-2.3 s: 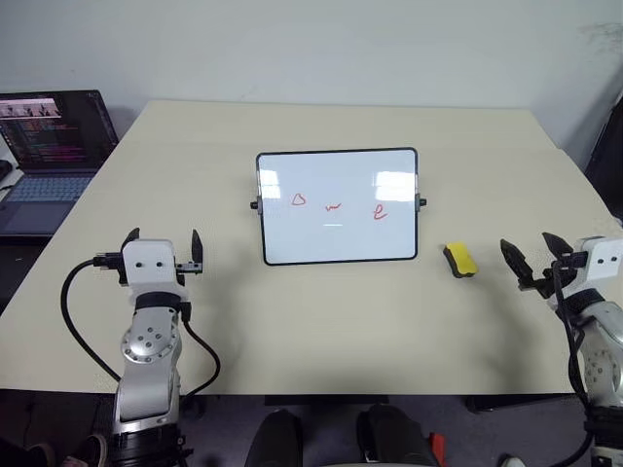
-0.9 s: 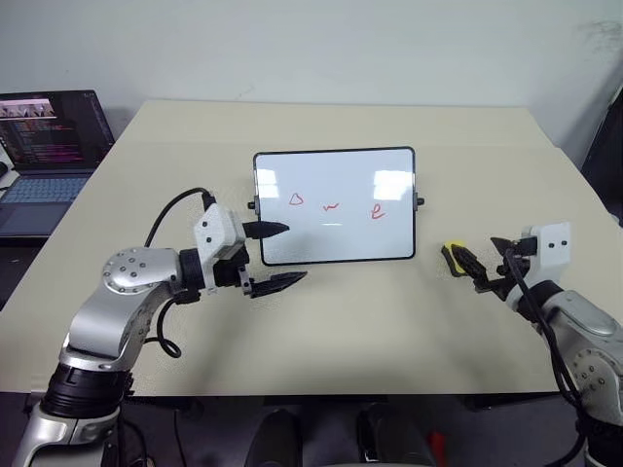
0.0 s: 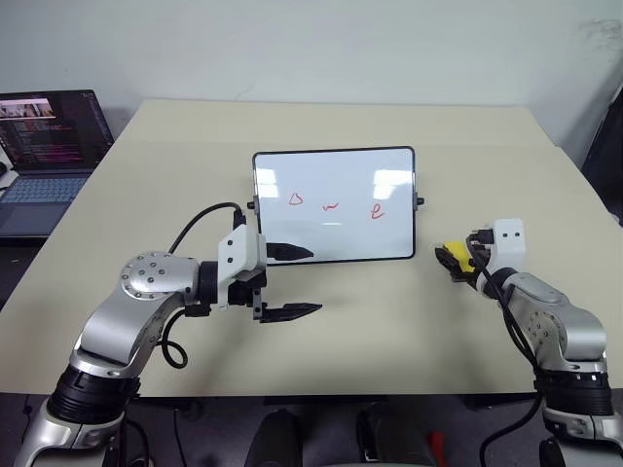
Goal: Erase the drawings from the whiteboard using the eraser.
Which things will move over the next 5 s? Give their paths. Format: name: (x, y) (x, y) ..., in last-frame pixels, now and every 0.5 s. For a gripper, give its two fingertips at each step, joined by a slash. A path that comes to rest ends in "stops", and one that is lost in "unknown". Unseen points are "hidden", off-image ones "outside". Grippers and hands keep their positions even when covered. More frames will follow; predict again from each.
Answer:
yellow and black eraser: (459, 260) (461, 258) (462, 259) (414, 260) (369, 244) (330, 214) (310, 196) (303, 191) (298, 201) (299, 212) (304, 205)
left gripper: (314, 254)/(322, 306) (312, 257)/(321, 308) (301, 259)/(315, 305) (251, 243)/(278, 278) (213, 233)/(249, 261) (206, 220)/(244, 244) (215, 213)/(250, 236) (225, 215)/(258, 240) (233, 217)/(264, 242) (235, 219)/(266, 243) (237, 220)/(268, 246)
right gripper: (435, 248)/(471, 237) (443, 247)/(468, 239) (446, 250)/(469, 243) (395, 257)/(415, 246) (348, 245)/(367, 230) (312, 216)/(329, 198) (295, 200)/(310, 181) (290, 196)/(305, 178) (287, 206)/(301, 188) (287, 218)/(300, 200) (293, 211)/(305, 193)

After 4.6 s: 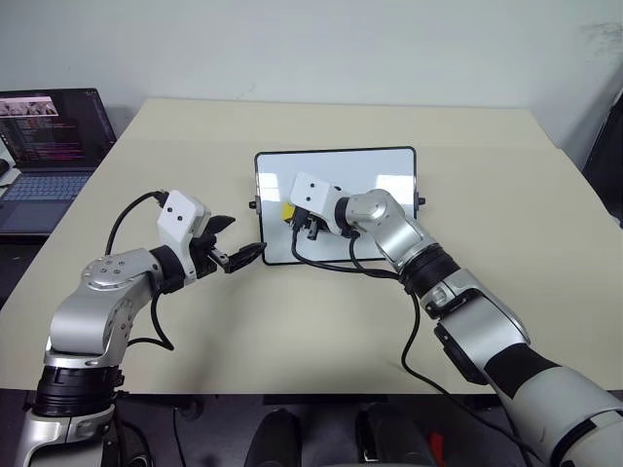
yellow and black eraser: (299, 214) (306, 202) (309, 197) (310, 208) (309, 212) (299, 200) (294, 200) (296, 189) (369, 244) (384, 245) (346, 215)
left gripper: (236, 219)/(267, 243) (237, 221)/(268, 246) (238, 221)/(269, 247) (239, 222)/(270, 247) (240, 223)/(270, 249) (245, 227)/(274, 253) (241, 224)/(271, 251) (240, 227)/(270, 253) (258, 229)/(284, 259) (263, 229)/(289, 259) (257, 226)/(284, 256)
right gripper: (287, 220)/(300, 202) (294, 208)/(307, 191) (297, 202)/(310, 186) (298, 213)/(311, 196) (298, 216)/(311, 200) (287, 204)/(301, 188) (283, 205)/(295, 189) (284, 194)/(299, 176) (350, 247)/(368, 230) (363, 247)/(382, 230) (329, 218)/(347, 200)

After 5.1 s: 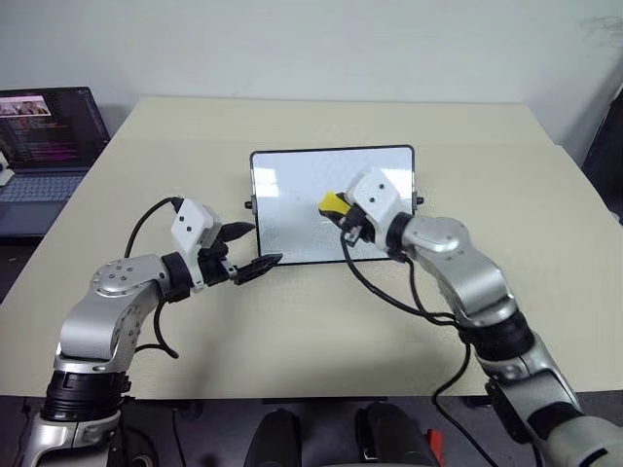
yellow and black eraser: (337, 208) (338, 211) (338, 197) (336, 207) (339, 213) (345, 212) (342, 208) (341, 215) (338, 221) (320, 208) (367, 236)
left gripper: (256, 226)/(283, 255) (259, 228)/(285, 259) (260, 231)/(286, 263) (261, 234)/(287, 265) (261, 238)/(287, 268) (260, 242)/(286, 274) (263, 244)/(287, 276) (264, 245)/(288, 277) (267, 247)/(289, 279) (263, 251)/(286, 282) (275, 247)/(296, 283)
right gripper: (320, 211)/(338, 194) (325, 215)/(341, 197) (325, 201)/(341, 184) (323, 211)/(339, 193) (328, 217)/(342, 199) (333, 216)/(348, 198) (330, 212)/(345, 195) (328, 219)/(343, 202) (325, 226)/(341, 208) (307, 211)/(322, 195) (346, 238)/(365, 221)

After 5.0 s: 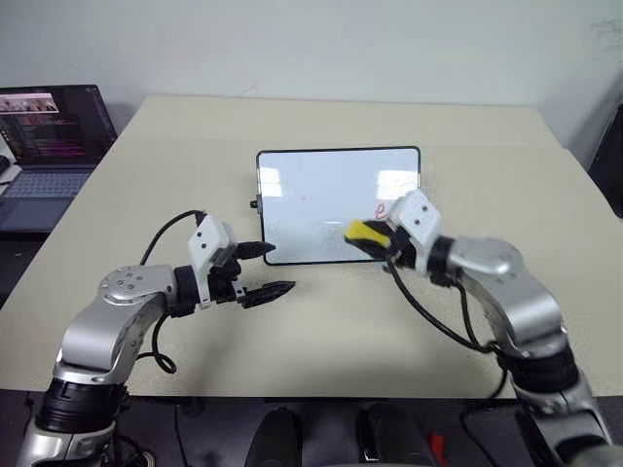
yellow and black eraser: (367, 236) (402, 265) (389, 218) (381, 218) (380, 218) (387, 204) (383, 233) (377, 201) (412, 220) (448, 240) (468, 256)
left gripper: (275, 247)/(296, 283) (297, 236)/(313, 274) (306, 236)/(318, 275) (308, 235)/(318, 274) (305, 235)/(316, 274) (303, 235)/(313, 276) (302, 238)/(312, 277) (302, 240)/(312, 280) (315, 234)/(326, 277) (329, 228)/(339, 273) (353, 229)/(359, 277)
right gripper: (346, 238)/(365, 221) (383, 266)/(403, 251) (374, 219)/(393, 204) (368, 221)/(386, 204) (367, 221)/(385, 204) (376, 207)/(392, 191) (371, 235)/(387, 219) (365, 203)/(382, 188) (399, 220)/(418, 208) (433, 236)/(454, 227) (454, 250)/(476, 242)

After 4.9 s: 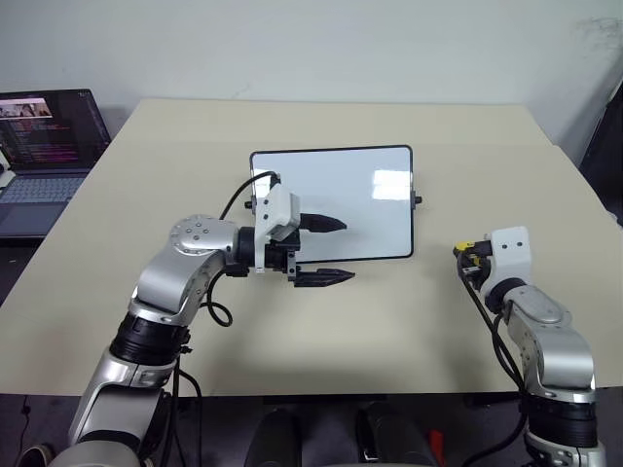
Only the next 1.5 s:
left gripper: (348, 227)/(355, 274) (368, 235)/(371, 284) (346, 232)/(358, 275) (258, 211)/(293, 234)
right gripper: (455, 251)/(477, 243) (451, 246)/(476, 239) (444, 245)/(482, 238) (428, 270)/(474, 258)

